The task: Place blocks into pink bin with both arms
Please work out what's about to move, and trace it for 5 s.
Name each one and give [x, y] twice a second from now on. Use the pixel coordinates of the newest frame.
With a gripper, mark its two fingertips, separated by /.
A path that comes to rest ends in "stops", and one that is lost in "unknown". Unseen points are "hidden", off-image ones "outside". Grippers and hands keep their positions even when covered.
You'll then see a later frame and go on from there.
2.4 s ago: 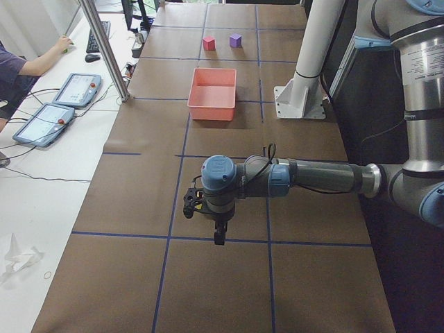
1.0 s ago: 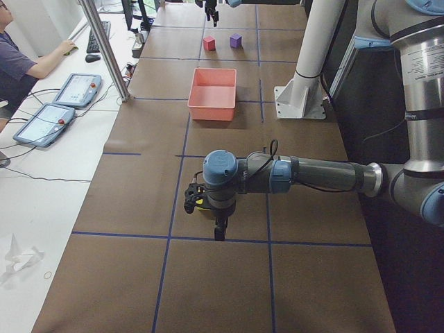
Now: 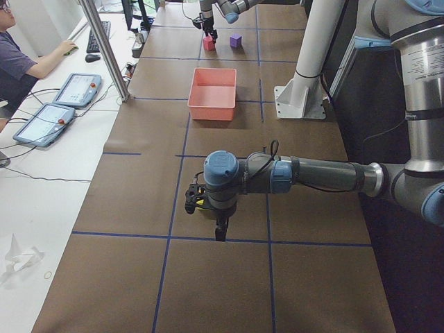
red block: [209, 43] [206, 42] [206, 45] [211, 57] [217, 69] [222, 80] [225, 90] [227, 95] stops
yellow block: [204, 200] [204, 200] [204, 200] [204, 200] [204, 200] [204, 200] [204, 200] [204, 200] [204, 201] [203, 201] [197, 173]
robot's left gripper: [222, 237]/[226, 212] [222, 237]/[226, 212] [221, 236]/[225, 211] [215, 227]/[220, 203] [197, 211]/[206, 189] [193, 203]/[204, 183] [197, 207]/[205, 188] [200, 210]/[204, 190] [206, 209]/[207, 190] [206, 211]/[207, 197] [200, 198]/[202, 187]
robot's right gripper: [216, 45]/[209, 40] [214, 46]/[209, 42] [209, 44]/[206, 41] [209, 52]/[209, 48] [217, 70]/[220, 65] [225, 85]/[229, 79] [222, 78]/[225, 69] [215, 64]/[217, 56] stops

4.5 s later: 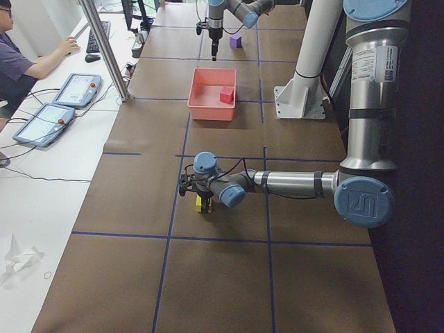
yellow block: [203, 203] [198, 175] [192, 148] [187, 120] [207, 92] [214, 95] [217, 100] stops
robot's left gripper: [206, 211]/[207, 196] [201, 201]/[203, 189] [188, 168]/[191, 157] [188, 129]/[190, 119] [210, 98]/[210, 89] [219, 93]/[220, 82] [221, 93]/[221, 81] [221, 94]/[221, 81] [221, 94]/[222, 81] [221, 94]/[222, 82] [221, 99]/[223, 87]
robot's right gripper: [215, 62]/[217, 54] [215, 62]/[216, 54] [216, 56]/[216, 48] [219, 42]/[217, 34] [222, 30]/[218, 22] [228, 29]/[222, 22] [234, 32]/[226, 26] [240, 37]/[231, 33] [243, 41]/[234, 37] [241, 44]/[235, 41] [237, 46]/[233, 43]

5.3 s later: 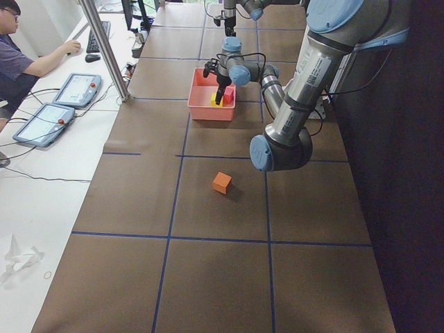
robot's left gripper: [217, 105]/[222, 94] [205, 122]/[214, 111] [202, 146]/[214, 134] [209, 166]/[221, 153] [213, 180]/[223, 166] [217, 183]/[226, 169] [217, 185]/[226, 171] [217, 186]/[226, 171] [217, 186]/[226, 171] [217, 189]/[226, 175] [218, 193]/[226, 178]
robot's right gripper: [233, 49]/[230, 46] [224, 54]/[224, 50] [223, 63]/[224, 58] [221, 73]/[225, 65] [222, 71]/[226, 63] stops

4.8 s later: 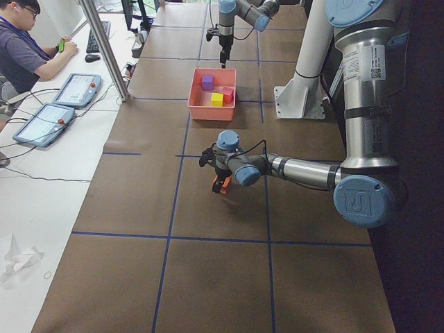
orange block: [222, 182] [221, 178] [218, 161] [212, 114] [219, 88] [222, 94] [224, 106] stops
robot's left gripper: [218, 192]/[226, 177] [219, 190]/[225, 180] [217, 170]/[222, 162] [210, 122]/[214, 114] [219, 93]/[221, 86] [220, 90]/[223, 79] [210, 104]/[217, 93] [191, 132]/[202, 120] [184, 182]/[195, 164] [210, 219]/[217, 196] [220, 227]/[226, 204]
robot's right gripper: [224, 70]/[228, 61] [224, 69]/[228, 61] [222, 62]/[224, 54] [213, 46]/[214, 39] [212, 30]/[210, 23] [215, 22]/[212, 16] [221, 12]/[217, 5] outside outside stops

